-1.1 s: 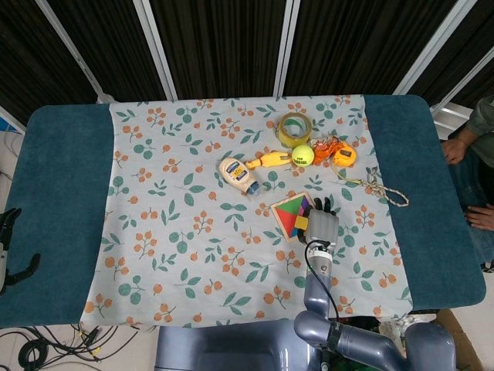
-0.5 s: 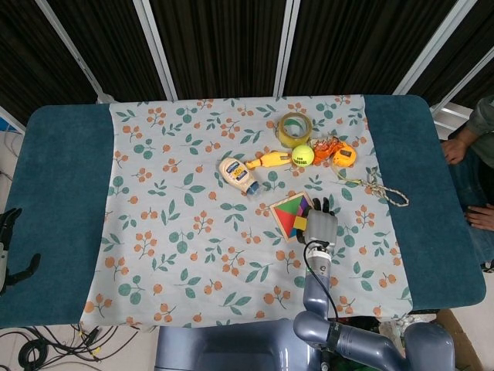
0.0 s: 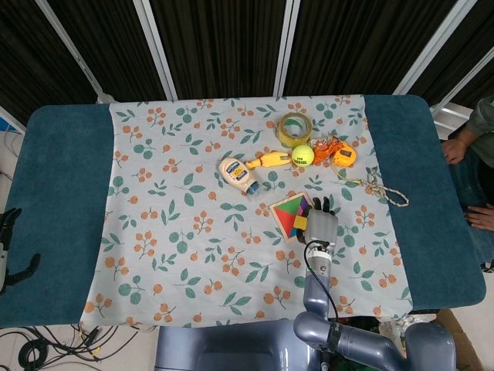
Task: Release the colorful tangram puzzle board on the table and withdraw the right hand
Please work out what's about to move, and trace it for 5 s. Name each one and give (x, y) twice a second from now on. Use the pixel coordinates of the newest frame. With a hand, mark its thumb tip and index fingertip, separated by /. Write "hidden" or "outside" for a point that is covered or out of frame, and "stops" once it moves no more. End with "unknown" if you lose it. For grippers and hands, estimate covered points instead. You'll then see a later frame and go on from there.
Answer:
right robot hand: (300, 231)/(304, 215) (299, 231)/(303, 215) (299, 231)/(303, 214) (299, 230)/(302, 214) (296, 230)/(298, 214) (294, 230)/(295, 216) (293, 229)/(295, 219) (292, 228)/(294, 216) (298, 228)/(309, 184) (359, 254)/(370, 208) (393, 274)/(401, 228)
left robot hand: (38, 254)/(21, 209) (38, 254)/(21, 209) (38, 254)/(21, 209) (38, 254)/(21, 209) (38, 254)/(21, 209) (38, 254)/(21, 209) (38, 254)/(21, 209) (38, 254)/(21, 209) (38, 254)/(21, 209) (39, 254)/(24, 209) (45, 255)/(32, 209)

